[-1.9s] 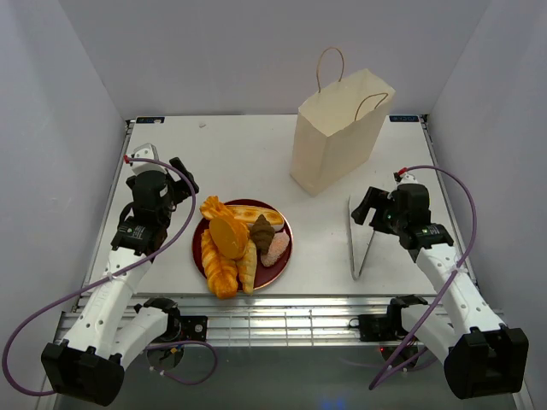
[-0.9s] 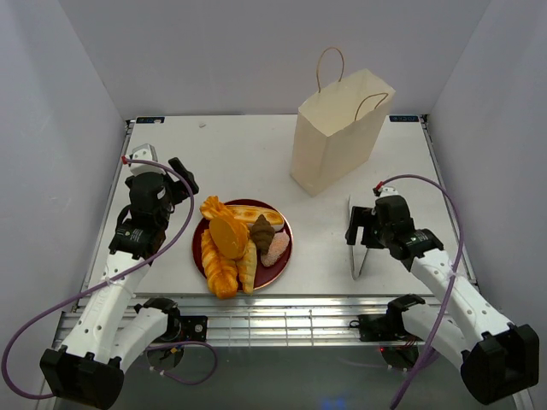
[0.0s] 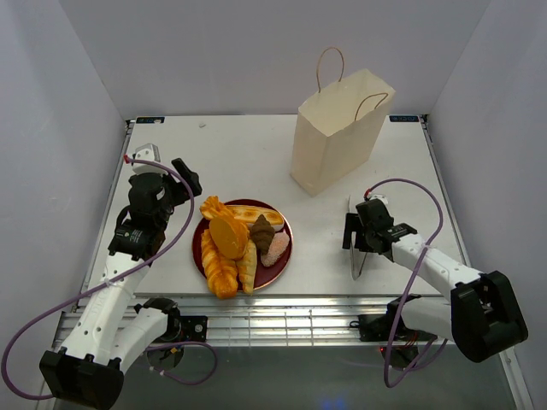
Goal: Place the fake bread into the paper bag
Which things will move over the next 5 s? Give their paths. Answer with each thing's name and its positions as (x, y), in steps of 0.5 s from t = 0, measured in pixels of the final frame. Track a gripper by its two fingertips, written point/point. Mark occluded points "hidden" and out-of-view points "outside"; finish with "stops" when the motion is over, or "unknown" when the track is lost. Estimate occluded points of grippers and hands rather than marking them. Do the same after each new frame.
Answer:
metal tongs: (361, 237) (361, 237) (361, 237) (361, 237) (362, 231) (355, 224) (337, 223) (319, 232) (293, 234) (274, 233) (266, 235)
robot's right gripper: (348, 243)/(373, 245) (346, 239)/(372, 243) (347, 237)/(372, 242) (351, 238)/(371, 242) (353, 235)/(372, 238) (346, 228)/(365, 229) (328, 226)/(346, 222) (309, 239)/(326, 231) (284, 244)/(299, 232) (262, 243)/(278, 231) (257, 246)/(273, 233)

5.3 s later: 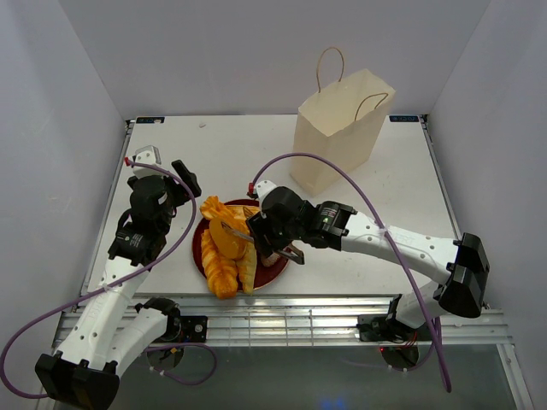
metal tongs: (264, 237) (262, 238) (262, 240) (272, 213) (309, 162) (345, 131) (362, 127) (356, 128) (346, 128) (321, 150) (298, 202)
round orange bread: (229, 237) (229, 236) (230, 235) (234, 198) (274, 134) (318, 97) (343, 98) hidden hidden hidden hidden
robot's right gripper: (256, 247)/(272, 235) (254, 248)/(266, 238) (256, 245)/(265, 239) (260, 223)/(269, 217) (298, 159)/(308, 156) (341, 126)/(354, 125) (354, 126)/(369, 126) (344, 128)/(363, 127) (336, 127)/(355, 125) (301, 154)/(319, 143) (288, 214)/(304, 200)

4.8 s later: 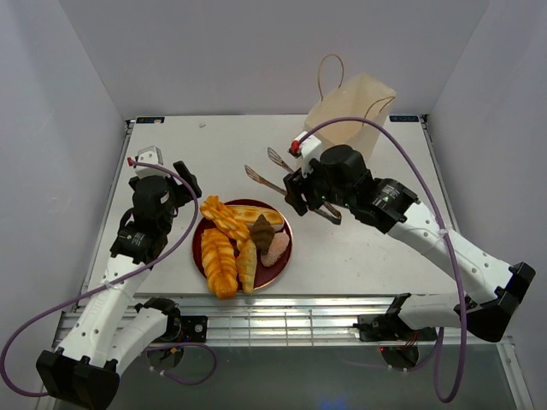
metal tongs: (296, 186) (303, 230) (299, 252) (297, 258) (293, 259) (289, 261) (288, 259) (290, 255) (293, 232) (314, 181) (345, 154)
brown croissant: (262, 233) (262, 233) (262, 233) (262, 233) (262, 233) (262, 233) (262, 232) (262, 227) (259, 197) (283, 131) (325, 100)
robot's right gripper: (286, 198)/(301, 184) (292, 242)/(308, 228) (290, 262)/(305, 250) (287, 267)/(304, 257) (282, 266)/(300, 257) (279, 268)/(297, 259) (282, 265)/(296, 258) (284, 260)/(296, 254) (281, 240)/(293, 234) (303, 182)/(317, 177) (338, 153)/(354, 150)

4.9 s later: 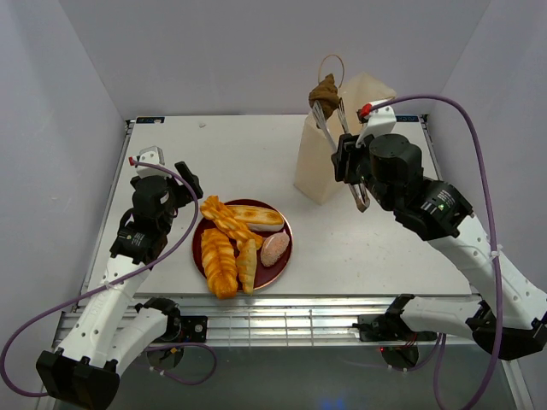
metal tongs: (344, 155) (351, 148) (358, 141) (355, 133) (346, 131) (316, 164) (304, 224) (297, 251) (293, 264) (288, 276) (283, 278)
brown croissant: (324, 99) (334, 103) (344, 107) (341, 137) hidden hidden (344, 141) stops
robot's right gripper: (334, 155)/(350, 152) (350, 144)/(366, 142) (349, 142)/(371, 139) (345, 137)/(369, 132) (332, 138)/(353, 131) (304, 173)/(322, 160) (292, 237)/(307, 224) (287, 263)/(301, 250) (283, 278)/(298, 267) (278, 286)/(292, 275) (273, 286)/(287, 275)

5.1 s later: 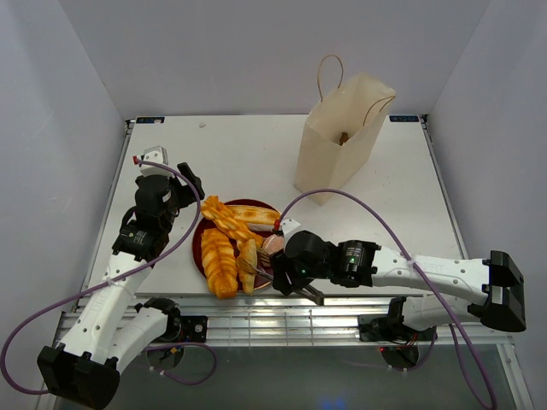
metal tongs: (282, 278) (280, 278) (283, 275) (287, 252) (304, 201) (338, 146) (355, 125) (370, 112) (370, 110) (339, 132) (311, 178)
pale yellow bread slice: (247, 266) (247, 266) (248, 261) (245, 227) (267, 161) (315, 101) (335, 86) (340, 123) hidden hidden hidden
robot's right gripper: (274, 285)/(287, 275) (274, 284)/(285, 276) (275, 279)/(284, 274) (278, 255)/(286, 250) (295, 201)/(307, 196) (327, 145)/(341, 143) (348, 122)/(362, 121) (361, 110)/(376, 109) (359, 111)/(374, 110) (342, 127)/(356, 123) (295, 188)/(306, 178)

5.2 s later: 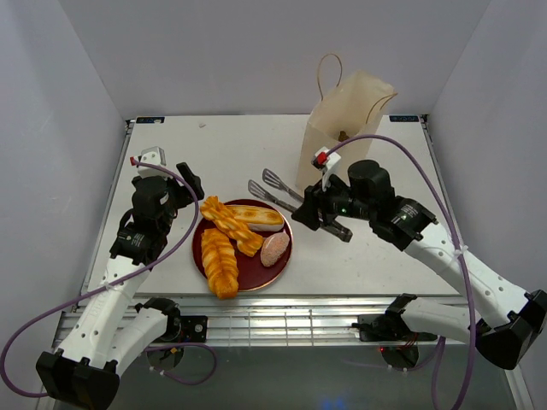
metal tongs: (302, 205) (316, 240) (316, 250) (315, 260) (313, 262) (310, 263) (306, 263) (304, 262) (305, 264) (305, 265) (304, 259)
robot's right gripper: (292, 214)/(303, 204) (308, 248)/(319, 239) (312, 266)/(323, 257) (307, 269)/(320, 260) (304, 269)/(318, 261) (300, 269)/(314, 263) (297, 269)/(311, 262) (294, 267)/(308, 260) (298, 268)/(306, 264) (297, 269)/(308, 264) (295, 263)/(311, 259)

